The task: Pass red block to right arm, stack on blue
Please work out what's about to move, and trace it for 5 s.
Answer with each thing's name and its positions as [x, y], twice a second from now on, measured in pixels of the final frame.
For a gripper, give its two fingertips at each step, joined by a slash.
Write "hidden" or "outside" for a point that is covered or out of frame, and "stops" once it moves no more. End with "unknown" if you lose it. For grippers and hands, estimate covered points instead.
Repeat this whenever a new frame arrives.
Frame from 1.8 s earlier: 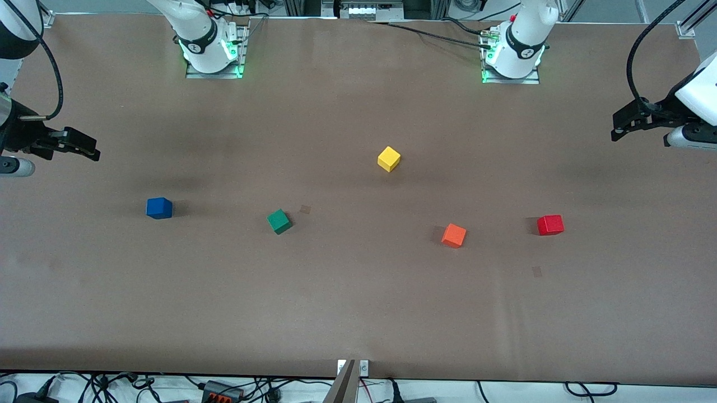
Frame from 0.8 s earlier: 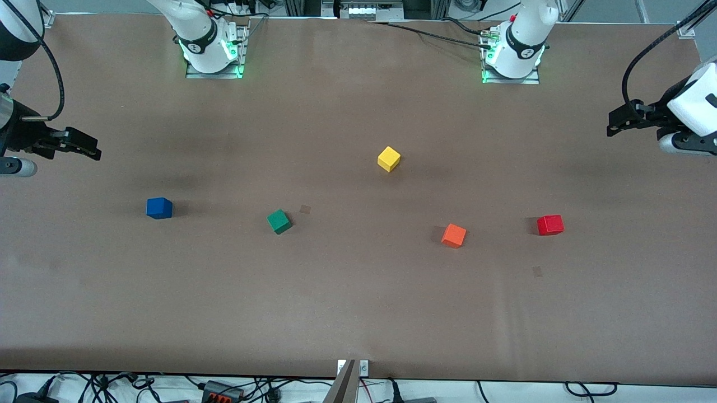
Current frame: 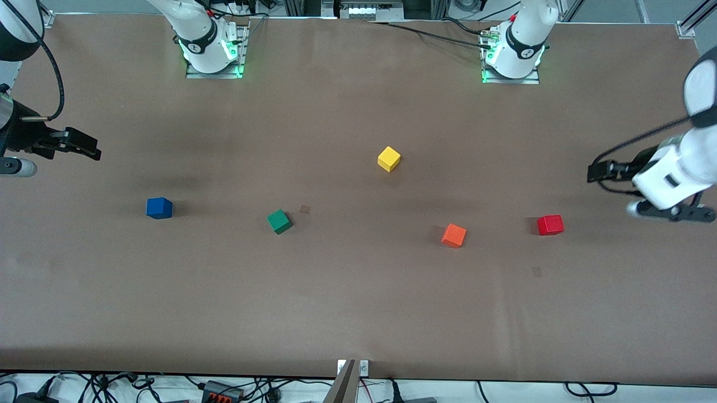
red block: [550, 225] [550, 225] [550, 225] [550, 225] [550, 225] [549, 226] [549, 226] [550, 227] [559, 228] [572, 224] [543, 199]
robot's left gripper: [588, 179]/[630, 183] [570, 221]/[605, 222] [551, 220]/[582, 221] [544, 222]/[574, 223] [541, 225]/[570, 225] [533, 224]/[560, 223] [534, 225]/[556, 224] [536, 226]/[553, 226] [546, 228]/[563, 230] [563, 222]/[582, 226] [538, 192]/[556, 201]
robot's right gripper: [54, 155]/[96, 156] [54, 155]/[96, 157] [62, 161]/[103, 162] [101, 174]/[137, 173] [127, 178]/[163, 174] [181, 176]/[211, 169] [205, 181]/[232, 174] [221, 184]/[246, 177] [239, 185]/[259, 179] [254, 182]/[269, 173] [272, 187]/[279, 181]

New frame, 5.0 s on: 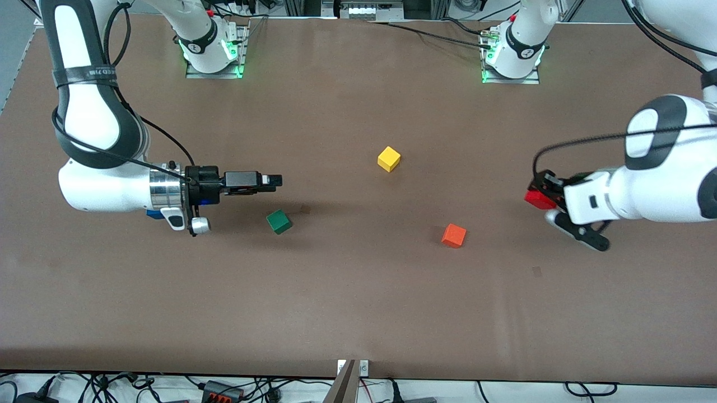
red block: [540, 197] [490, 176] [447, 167] [399, 176] [368, 183] [341, 179] [330, 177] stops
robot's left gripper: [532, 188]/[549, 198] [482, 160]/[490, 180] [442, 151]/[438, 176] [384, 170]/[382, 195] [360, 174]/[361, 199] [331, 170]/[334, 194] [321, 170]/[325, 193] stops
robot's right gripper: [274, 186]/[280, 180] [287, 185]/[284, 180] [294, 188]/[286, 184] [295, 184]/[284, 180] [303, 184]/[292, 181] [317, 184]/[306, 183] [330, 187]/[326, 183] [339, 185]/[341, 178] stops

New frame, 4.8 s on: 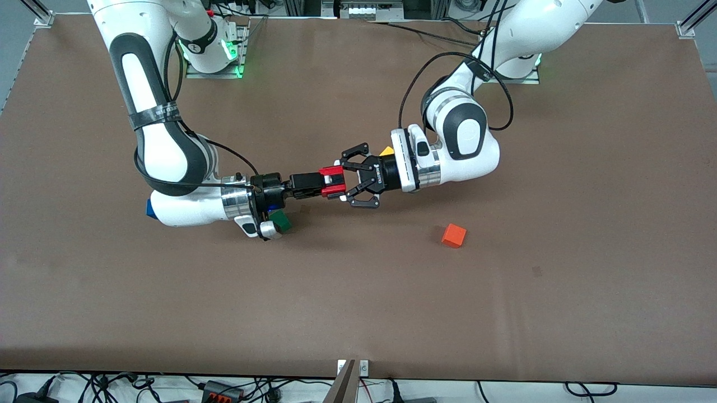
red block: [333, 181] [329, 183] [307, 189] [245, 191] [183, 193] [162, 196] [147, 200] stops
robot's left gripper: [323, 173]/[327, 196] [327, 169]/[333, 204] [349, 177]/[357, 218] [392, 175]/[391, 216] [431, 164]/[425, 206] [451, 151]/[446, 190] [501, 151]/[513, 185] [548, 157]/[582, 184] [583, 144]/[628, 149] [600, 142]/[645, 140] [595, 140]/[639, 138]
robot's right gripper: [340, 183]/[342, 178] [338, 184]/[340, 180] [314, 191]/[317, 186] [245, 197]/[252, 192] [181, 194]/[194, 190] [150, 197]/[167, 194] [139, 203]/[157, 200] stops

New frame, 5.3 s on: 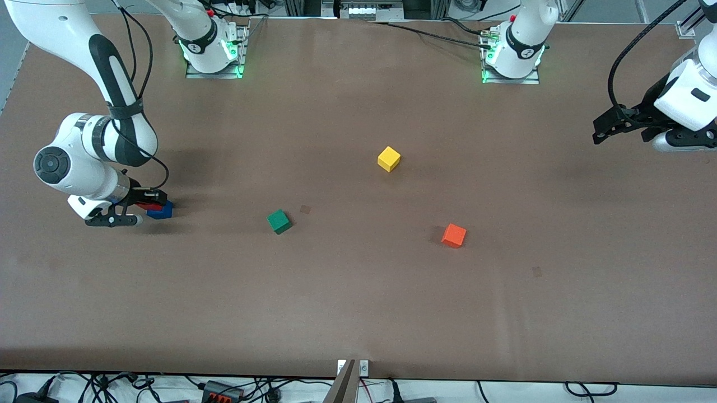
robot's right gripper: [141, 202]/[161, 202] [131, 201]/[161, 202] [103, 183]/[137, 188] [60, 188]/[101, 193] [42, 186]/[83, 192] [20, 176]/[61, 184] [31, 173]/[71, 179] [40, 156]/[80, 161] stops

